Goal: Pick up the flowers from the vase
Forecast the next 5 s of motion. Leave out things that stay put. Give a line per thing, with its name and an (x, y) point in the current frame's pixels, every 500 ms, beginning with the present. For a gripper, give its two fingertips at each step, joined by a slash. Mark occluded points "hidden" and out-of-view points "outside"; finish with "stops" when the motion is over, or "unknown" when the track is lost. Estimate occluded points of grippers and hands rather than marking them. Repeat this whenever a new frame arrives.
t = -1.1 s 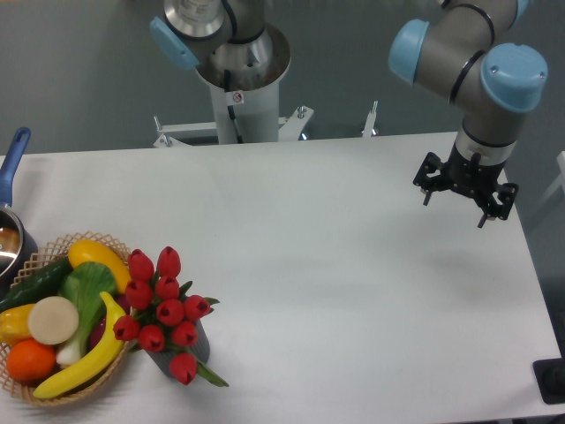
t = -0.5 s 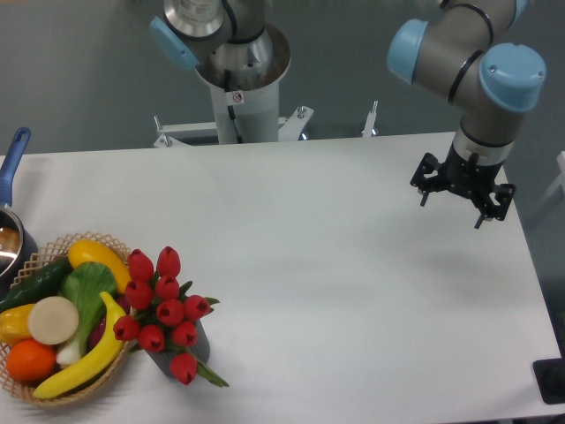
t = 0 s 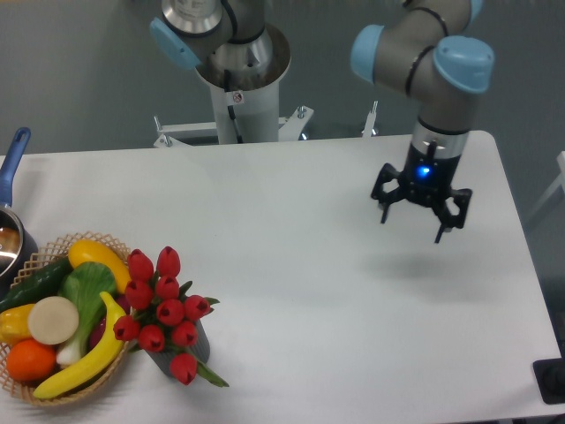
red tulip bouquet: (165, 315) (165, 315) (165, 315) (165, 315) (165, 315) (165, 315) (164, 315) (163, 315) (154, 308) (153, 304) (154, 292)
gripper: (436, 234)/(387, 217) (383, 269)/(331, 244) (313, 293)/(267, 257) (266, 295)/(225, 253) (229, 314)/(193, 269) (209, 321)/(176, 274) (186, 324)/(156, 275) (177, 331)/(149, 282) (162, 321)/(150, 300) (158, 312)/(154, 304) (155, 300)/(150, 293)

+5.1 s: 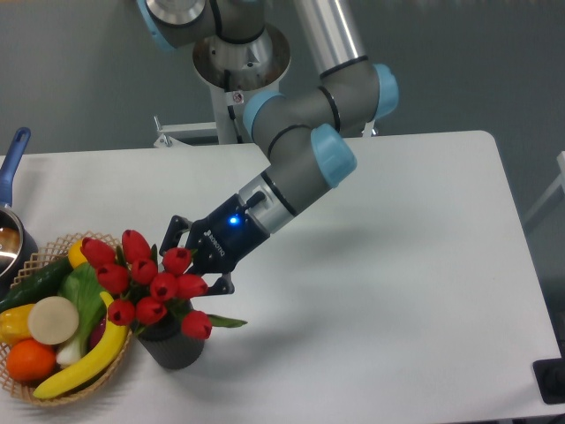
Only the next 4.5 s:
red tulip bouquet: (154, 289) (165, 270) (185, 261) (215, 250) (259, 245) (311, 245) (343, 247) (359, 249) (359, 262) (359, 269)
gripper: (155, 297)/(151, 290) (166, 284)/(161, 276) (178, 282)/(171, 274) (198, 270)/(191, 262) (238, 258)/(229, 250) (293, 255)/(284, 248) (345, 263)/(335, 259) (363, 250)/(353, 247) (375, 247)/(365, 244) (378, 248)/(368, 244)

